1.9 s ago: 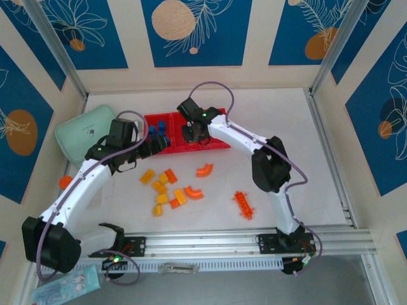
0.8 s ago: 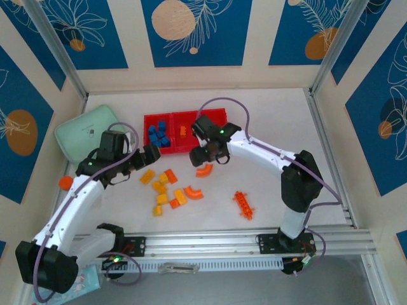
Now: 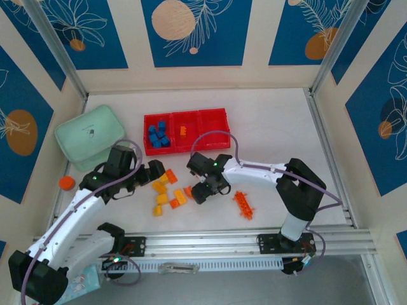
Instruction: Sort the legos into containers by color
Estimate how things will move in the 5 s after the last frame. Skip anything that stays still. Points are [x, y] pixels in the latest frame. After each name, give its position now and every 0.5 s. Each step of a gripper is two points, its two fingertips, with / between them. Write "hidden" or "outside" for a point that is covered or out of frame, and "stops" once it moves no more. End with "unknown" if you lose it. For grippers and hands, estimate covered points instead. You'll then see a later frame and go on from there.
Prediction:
curved orange brick: [193, 193] [193, 193] [193, 192] [193, 191] [191, 179] [189, 158] [186, 137] stops
robot's left gripper: [143, 180]/[162, 170] [140, 179]/[159, 169] [138, 180]/[158, 170] [137, 181]/[157, 171] [136, 169]/[156, 159] [136, 154]/[156, 144] [137, 153]/[157, 143] [143, 163]/[163, 154] [146, 161]/[166, 153] stops
robot's right gripper: [201, 197]/[216, 186] [197, 199]/[211, 187] [191, 194]/[202, 184] [193, 192]/[198, 187] [187, 165]/[193, 161] [181, 130]/[190, 127] [190, 141]/[204, 135] [198, 166]/[217, 167] [202, 162]/[220, 168] [204, 163]/[220, 170] [207, 165]/[219, 170]

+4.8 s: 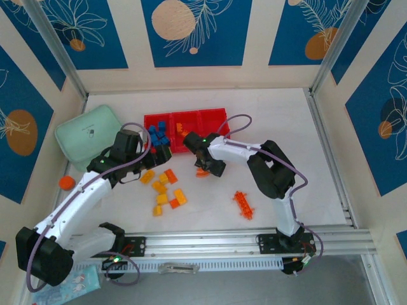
curved orange brick: [205, 171] [205, 173] [202, 167] [192, 142] [193, 130] stops
long orange chassis piece: [244, 205] [244, 205] [244, 205] [244, 205] [244, 205] [244, 205] [244, 205] [244, 205] [241, 206] [240, 206] [221, 179]
robot's left gripper: [149, 162]/[168, 154] [149, 162]/[168, 154] [149, 162]/[168, 154] [144, 155]/[163, 146] [142, 153]/[161, 144] [148, 158]/[167, 150] [163, 173]/[182, 167] [166, 177]/[185, 171] stops
robot's right gripper: [206, 165]/[219, 170] [209, 167]/[218, 171] [210, 165]/[216, 167] [196, 132]/[203, 133] [190, 121]/[204, 122] [203, 135]/[223, 135] [226, 175]/[249, 175] [230, 199]/[253, 201] [228, 207]/[247, 207] [236, 204]/[246, 204] [228, 187]/[234, 187]

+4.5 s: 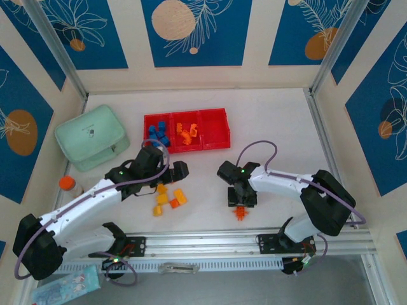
long orange chassis piece: [240, 206] [221, 179] [201, 149] [187, 130] stops
robot's left gripper: [166, 177]/[186, 171] [165, 176]/[184, 170] [145, 165]/[165, 156] [144, 160]/[164, 151] [145, 159]/[164, 150] [142, 175]/[159, 165] [137, 185]/[155, 174] [134, 186]/[152, 175] [132, 187]/[150, 175] [129, 186]/[148, 175] [128, 186]/[146, 174]
robot's right gripper: [236, 204]/[246, 204] [228, 188]/[234, 188] [195, 144]/[201, 144] [181, 118]/[193, 117] [188, 135]/[203, 133] [189, 175]/[207, 169] [183, 203]/[201, 193] [175, 208]/[190, 199] [173, 215]/[187, 207] [168, 202]/[183, 195] [173, 207]/[183, 200]

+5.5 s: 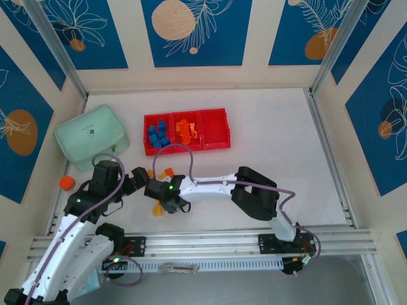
square yellow brick: [163, 179] [163, 179] [163, 179] [163, 179] [163, 179] [163, 179] [163, 179] [162, 179] [159, 180] [156, 180] [154, 180]
robot's left gripper: [125, 187]/[144, 175] [133, 179]/[151, 168] [141, 168]/[159, 157] [141, 164]/[159, 154] [136, 174]/[154, 163] [133, 182]/[150, 170] stops
robot's right gripper: [174, 204]/[180, 200] [183, 173]/[189, 170] [185, 132]/[191, 131] [182, 133]/[194, 129] [178, 161]/[191, 156] [174, 177]/[188, 171] [167, 176]/[181, 171] [173, 174]/[186, 169] [164, 176]/[177, 170] [170, 177]/[179, 173] [172, 175]/[177, 173]

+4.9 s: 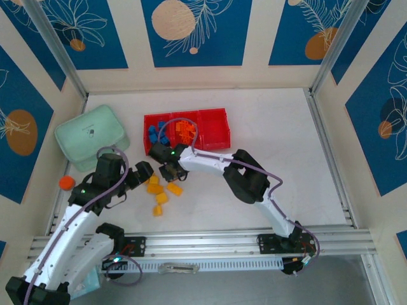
rectangular orange brick: [171, 176] hidden hidden hidden [188, 125] stops
square yellow brick: [154, 180] [154, 180] [154, 180] [154, 180] [154, 180] hidden hidden hidden hidden hidden [207, 125]
robot's left gripper: [131, 182]/[149, 170] [136, 178]/[154, 166] [143, 166]/[161, 155] [143, 162]/[161, 152] [130, 174]/[149, 163] [120, 188]/[140, 175] [119, 189]/[138, 176] [120, 189]/[139, 176] [123, 188]/[141, 175] [141, 176]/[158, 165] [159, 168]/[176, 159]
robot's right gripper: [172, 176]/[177, 173] [175, 163]/[180, 161] [183, 123]/[190, 122] [179, 133]/[193, 129] [163, 170]/[178, 161] [150, 185]/[165, 176] [147, 179]/[163, 173] [164, 181]/[175, 178] [167, 176]/[173, 173] [193, 139]/[199, 138] [208, 123]/[217, 123]

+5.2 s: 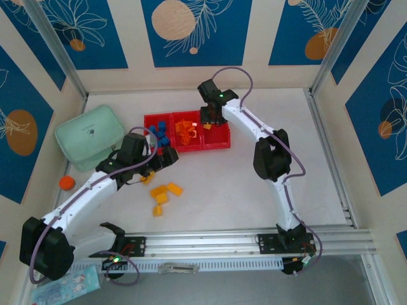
long yellow brick: [174, 189] [174, 189] [174, 189] hidden hidden hidden hidden hidden [218, 128] stops
robot's left gripper: [159, 166]/[176, 157] [146, 169]/[164, 160] [134, 183]/[153, 172] [133, 183]/[152, 172] [134, 183]/[153, 172] [135, 183]/[154, 171] [142, 176]/[161, 166] [155, 163]/[173, 153] [152, 159]/[170, 149] [132, 176]/[151, 165] [121, 189]/[140, 176]
robot's right gripper: [206, 121]/[218, 120] [186, 157]/[200, 151] [179, 189]/[192, 179] [174, 196]/[186, 186] [177, 192]/[184, 186] [180, 188]/[185, 185] [195, 164]/[201, 162] [215, 126]/[222, 126] [206, 127]/[221, 125] [168, 173]/[185, 166] [151, 191]/[170, 182]

